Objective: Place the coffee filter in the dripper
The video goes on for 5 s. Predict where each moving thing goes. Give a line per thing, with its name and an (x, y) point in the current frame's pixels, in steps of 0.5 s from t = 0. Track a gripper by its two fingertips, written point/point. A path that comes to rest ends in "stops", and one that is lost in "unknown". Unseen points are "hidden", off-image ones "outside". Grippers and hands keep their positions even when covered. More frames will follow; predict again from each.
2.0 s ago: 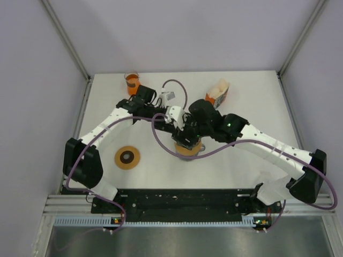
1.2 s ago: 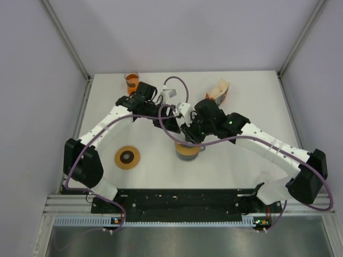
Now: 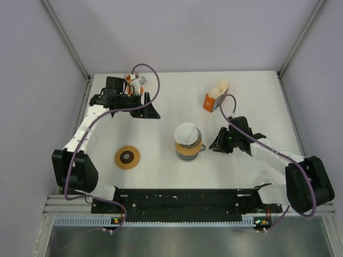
grey glass carafe with wood-collared dripper: (188, 144) (182, 142) (169, 141) (166, 140) (166, 140) (166, 139) (166, 139) (166, 137) (163, 128) (154, 114) (154, 114)
white paper coffee filter: (186, 134) (181, 133) (168, 132) (165, 131) (165, 131) (165, 131) (165, 131) (164, 129) (161, 121) (153, 104) (153, 104)
robot's left gripper: (152, 116)/(160, 117) (147, 115)/(154, 115) (137, 113)/(144, 112) (131, 112)/(139, 111) (135, 121)/(141, 122) (130, 122)/(138, 122) (125, 119)/(133, 120) (122, 119)/(130, 119) (121, 119)/(129, 120) (117, 118)/(126, 119) (117, 118)/(126, 118)
robot's right gripper: (210, 148)/(213, 149) (192, 148)/(194, 149) (178, 139)/(180, 141) (166, 124)/(167, 125) (166, 118)/(169, 119) (188, 127)/(189, 126) (170, 174)/(170, 174) (169, 166)/(169, 166) (171, 143)/(171, 143) (168, 124)/(168, 124) (172, 138)/(172, 135)

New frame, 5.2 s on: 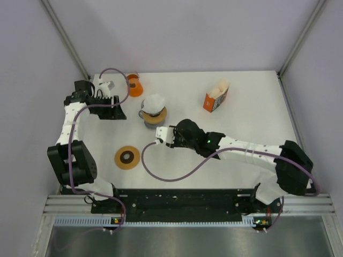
orange glass carafe: (134, 85) (134, 85) (134, 85) (134, 85) (135, 83) (139, 69) (158, 83) (185, 134) (185, 144) stops
robot's left gripper: (117, 118)/(126, 118) (114, 112)/(125, 112) (104, 79)/(119, 75) (119, 81)/(131, 78) (126, 78)/(127, 78) (122, 71)/(122, 71) (163, 74)/(163, 74) (187, 126)/(187, 126) (184, 135)/(185, 136) (182, 127)/(187, 138) (133, 125)/(139, 134)
robot's right gripper: (175, 137)/(177, 131) (190, 136)/(205, 123) (200, 127)/(219, 120) (199, 131)/(217, 124) (198, 132)/(215, 124) (204, 123)/(223, 117) (227, 112)/(247, 113) (231, 115)/(251, 116) stops

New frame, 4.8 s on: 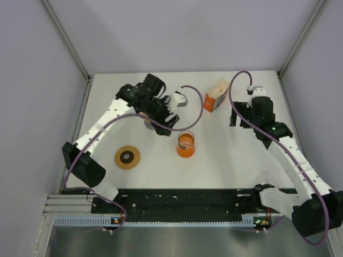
wooden ring holder: (127, 157) (127, 157) (127, 157) (128, 157) (128, 153) (133, 133) (140, 119) (142, 120) (142, 117) (155, 117) (187, 125)
robot's left gripper: (164, 122)/(170, 134) (116, 151)/(121, 155) (119, 151)/(125, 154) (121, 152)/(125, 154) (124, 152)/(124, 152) (130, 127)/(130, 127) (139, 115)/(139, 115) (140, 116)/(140, 116) (141, 115)/(141, 115) (129, 108)/(139, 112) (113, 105)/(127, 107)
robot's right gripper: (232, 117)/(252, 117) (230, 118)/(250, 116) (231, 119)/(251, 117) (231, 119)/(251, 117) (229, 119)/(248, 117) (218, 114)/(236, 107) (162, 120)/(170, 98) (144, 117)/(149, 92) (140, 110)/(141, 103) (155, 106)/(159, 100) (191, 123)/(196, 119)

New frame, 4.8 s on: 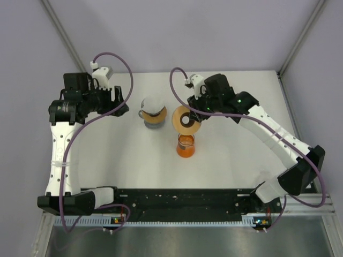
wooden ring holder: (186, 120) (188, 135) (187, 138) stops
robot's left gripper: (114, 106)/(128, 108) (112, 106)/(126, 108) (112, 106)/(126, 108) (112, 106)/(126, 109) (113, 106)/(127, 109) (117, 106)/(130, 109) (122, 101)/(134, 104) (125, 97)/(136, 101) (129, 98)/(139, 102) (130, 94)/(140, 99) (131, 92)/(141, 96)
robot's right gripper: (191, 116)/(195, 112) (192, 132)/(197, 128) (191, 136)/(195, 132) (187, 134)/(197, 125) (210, 116)/(230, 110) (249, 124)/(267, 138) (276, 134)/(287, 155) (264, 141)/(286, 131) (274, 181)/(287, 166) (271, 183)/(283, 167) (263, 165)/(272, 148)

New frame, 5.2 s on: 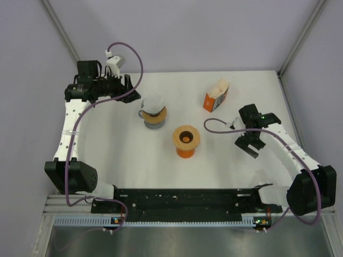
robot's right gripper: (257, 155)/(269, 139) (259, 138)/(281, 133) (261, 175)/(279, 166) (255, 179)/(271, 169) (258, 126)/(279, 129) (273, 139)/(284, 159) (273, 147)/(273, 168) (271, 158)/(269, 178) (260, 145)/(266, 164) (278, 141)/(281, 162) (282, 160)/(280, 180)

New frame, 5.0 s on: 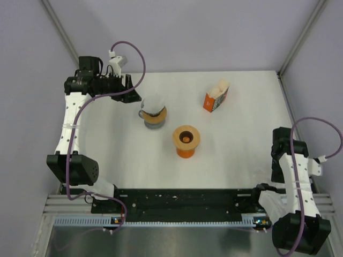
clear glass dripper cone: (259, 177) (257, 173) (256, 161) (250, 149) (238, 130) (191, 113) (183, 123) (180, 128) stops
robot's left gripper: (132, 96)/(141, 99) (132, 96)/(141, 99) (132, 96)/(141, 99) (129, 96)/(139, 99) (128, 97)/(138, 100) (127, 100)/(137, 103) (128, 101)/(138, 104) (128, 101)/(138, 104) stops
robot's right gripper: (282, 160)/(280, 180) (268, 163)/(268, 182) (262, 143)/(267, 159) (254, 143)/(254, 143) (248, 112)/(248, 112) (189, 115)/(189, 115) (183, 132)/(182, 131) (179, 135)/(179, 135) (176, 138)/(176, 137) (178, 140)/(178, 139) (178, 144)/(178, 136)

